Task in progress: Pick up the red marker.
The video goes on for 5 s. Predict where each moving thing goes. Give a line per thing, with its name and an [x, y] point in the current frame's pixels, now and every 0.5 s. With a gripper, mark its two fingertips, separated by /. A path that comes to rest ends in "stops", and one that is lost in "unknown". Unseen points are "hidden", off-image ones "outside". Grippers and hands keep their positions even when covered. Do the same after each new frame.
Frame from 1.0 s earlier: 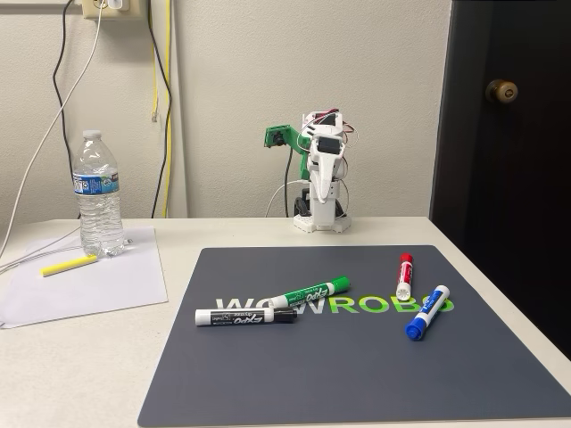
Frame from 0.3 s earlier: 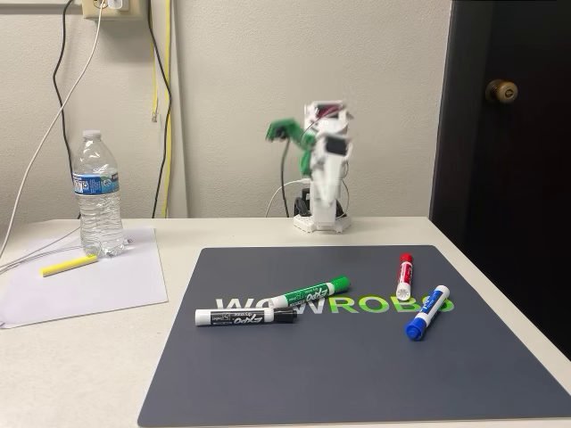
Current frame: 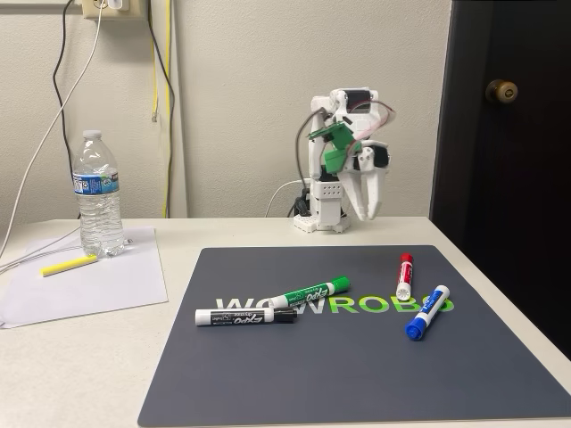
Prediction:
red marker: [405, 276] [405, 276] [405, 276] [396, 275] [399, 289] [402, 304] [402, 309] [402, 311] [402, 312] [397, 310] [391, 309]
white robot gripper: [363, 220]/[371, 219] [382, 258]/[434, 257] [382, 277]/[418, 282] [389, 278]/[404, 281] [397, 262]/[407, 263] [405, 247]/[411, 246] [400, 256]/[412, 257] [392, 272]/[413, 275] [385, 292]/[410, 296] [386, 306]/[412, 311] [386, 307]/[403, 312]

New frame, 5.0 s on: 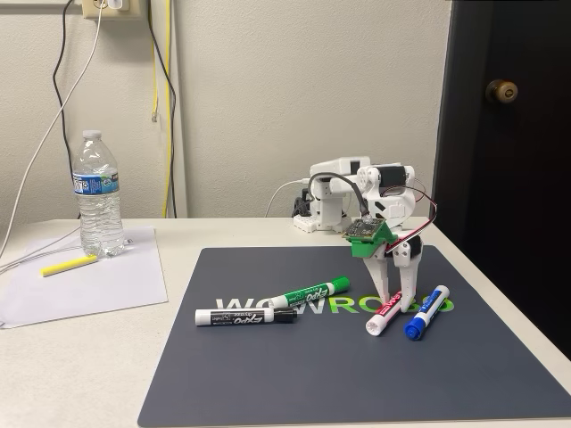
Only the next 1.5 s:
red marker: [391, 309] [379, 246] [367, 182] [351, 161]
white robot gripper: [386, 307]/[403, 312] [378, 244]/[390, 248] [370, 180]/[377, 184] [353, 158]/[358, 162]

